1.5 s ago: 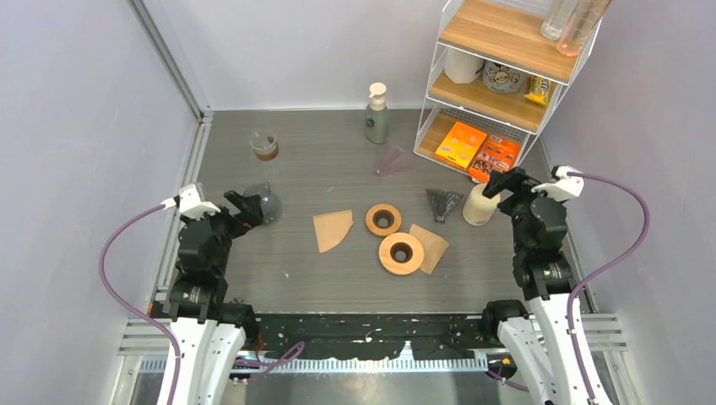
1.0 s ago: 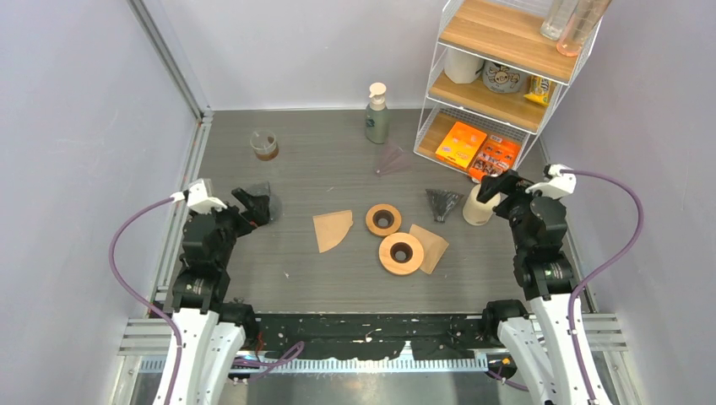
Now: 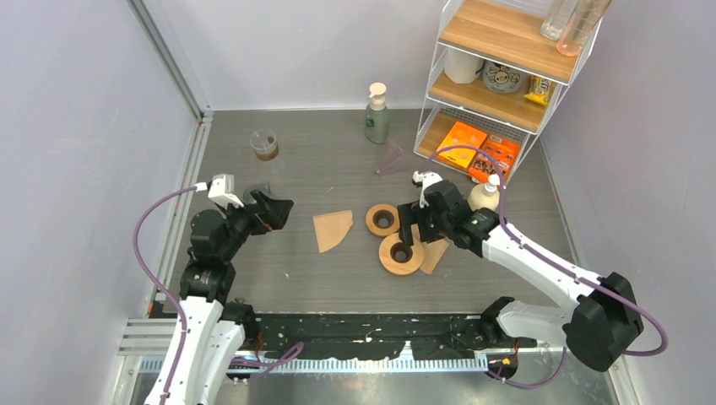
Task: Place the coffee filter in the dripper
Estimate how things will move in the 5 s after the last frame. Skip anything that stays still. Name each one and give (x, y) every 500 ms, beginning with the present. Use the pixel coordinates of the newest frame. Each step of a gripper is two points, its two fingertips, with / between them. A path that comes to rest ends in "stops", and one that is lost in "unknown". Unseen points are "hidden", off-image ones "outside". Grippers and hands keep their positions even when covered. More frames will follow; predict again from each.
large wooden ring holder: (401, 253) (400, 253) (400, 254) (398, 255) (395, 247) (399, 237) (400, 233) (398, 232) (397, 230) (391, 227) (355, 210)
robot's left gripper: (265, 204)/(291, 200) (265, 205)/(291, 200) (264, 206)/(290, 200) (265, 206)/(290, 200) (282, 209)/(308, 207) (342, 208)/(372, 215) (373, 220)/(398, 227) (377, 224)/(398, 229) (380, 223)/(393, 227) (378, 220)/(392, 224) (334, 204)/(348, 204)
robot's right gripper: (401, 237)/(430, 227) (405, 252)/(427, 245) (406, 251)/(419, 247) (405, 252)/(418, 248) (401, 246)/(414, 242) (407, 234)/(421, 231) (409, 232)/(423, 230) (405, 230)/(420, 229) (405, 229)/(419, 228) (398, 225)/(422, 221) (411, 207)/(443, 203)

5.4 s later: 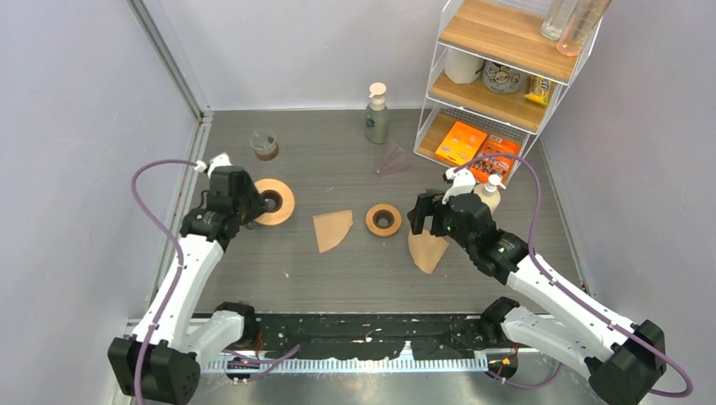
large wooden ring holder: (271, 201) (255, 204) (256, 196) stops
robot's left gripper: (251, 209)/(264, 202) (236, 215)/(247, 206) (238, 208)/(249, 198) (240, 209)/(251, 199) (240, 208)/(251, 197) (233, 210)/(251, 194) (235, 205)/(246, 195) (234, 202)/(244, 194) (234, 194)/(245, 187) (233, 199)/(245, 191) (222, 200)/(249, 183)

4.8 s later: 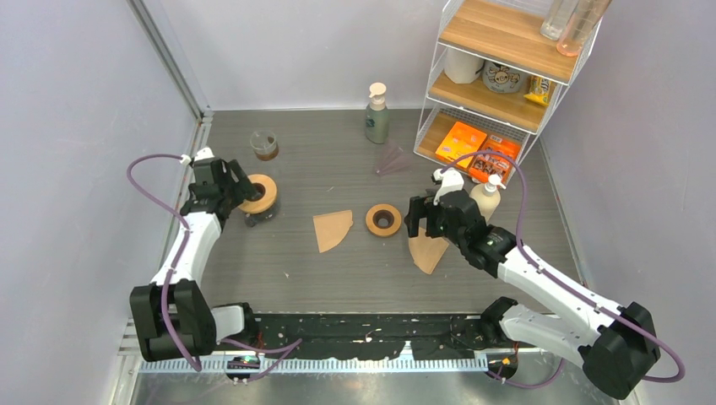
robot's left gripper: (225, 202)/(249, 187) (224, 199)/(251, 182) (267, 204)/(296, 196) (303, 217)/(332, 216) (312, 222)/(340, 220) (313, 223)/(341, 222) (314, 222)/(342, 221) (314, 221)/(342, 221) (313, 221)/(342, 220) (313, 219)/(341, 217) (332, 215)/(356, 212)
robot's right gripper: (406, 219)/(436, 213) (409, 217)/(441, 212) (409, 216)/(440, 211) (407, 225)/(438, 221) (399, 231)/(430, 227) (412, 211)/(444, 203) (424, 198)/(447, 182) (424, 209)/(438, 197) (423, 208)/(425, 206) (398, 214)/(399, 210) (376, 234)/(376, 229)

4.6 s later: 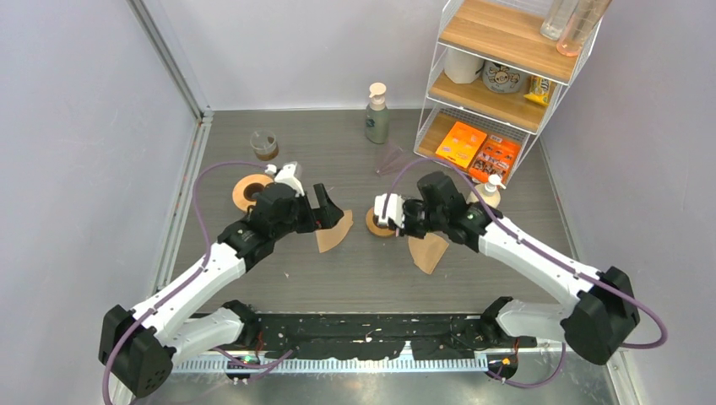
ribbed grey glass dripper: hidden hidden hidden hidden (347, 215) (306, 201) (255, 194) (248, 196) (247, 191) (250, 181) (252, 178)
robot's left gripper: (314, 216)/(342, 212) (341, 222)/(363, 218) (357, 222)/(367, 220) (358, 219)/(360, 219) (340, 213)/(342, 213) (289, 194)/(292, 193) (240, 200)/(242, 198) (230, 204)/(231, 202) (234, 201)/(235, 200) (235, 183)/(236, 182) (236, 177)/(238, 175)
robot's right gripper: (392, 226)/(393, 222) (370, 237)/(369, 233) (362, 245)/(361, 240) (362, 245)/(359, 232) (360, 236)/(360, 197) (381, 177)/(410, 155) (396, 167)/(429, 154) stops

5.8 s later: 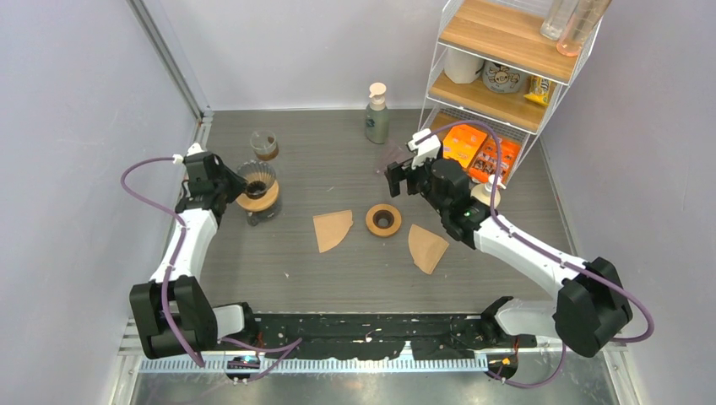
robot's left gripper: (242, 183)/(244, 182) (243, 184)/(245, 182) (244, 184)/(246, 182) (246, 184)/(248, 183) (246, 184)/(248, 183) (248, 186)/(249, 185) (250, 187)/(252, 186) (250, 185)/(252, 183) (247, 190)/(251, 186) (242, 197)/(252, 187) (222, 191)/(246, 168)
robot's right gripper: (386, 172)/(416, 158) (322, 162)/(348, 148) (261, 171)/(284, 158) (258, 172)/(266, 167) (262, 171)/(266, 167) (264, 172)/(269, 169) (265, 172)/(270, 169) (265, 171)/(270, 168) (260, 172)/(265, 169) (254, 175)/(265, 168) (248, 168)/(275, 152)

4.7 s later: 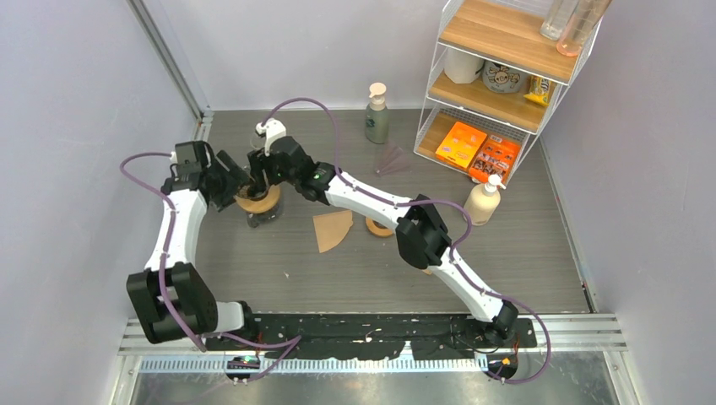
brown paper coffee filter: (426, 247) (426, 247) (426, 247) (426, 247) (426, 247) (426, 247) (426, 244) (424, 241) (411, 238) (374, 244) (360, 252)
robot's left gripper: (235, 198)/(252, 181) (233, 189)/(260, 171) (299, 212)/(326, 213) (317, 215)/(344, 219) (321, 214)/(348, 219) (320, 215)/(347, 220) (319, 215)/(345, 220) (318, 215)/(345, 220) (321, 217)/(347, 222) (337, 222)/(357, 231) (343, 233)/(358, 240)
robot's right gripper: (250, 175)/(271, 164) (270, 162)/(298, 145) (363, 189)/(391, 179) (388, 198)/(417, 191) (413, 239)/(444, 237) (425, 252)/(457, 252) (423, 255)/(453, 256) (426, 249)/(432, 249) (420, 245)/(421, 244) (382, 256)/(383, 255) (364, 242)/(364, 240)

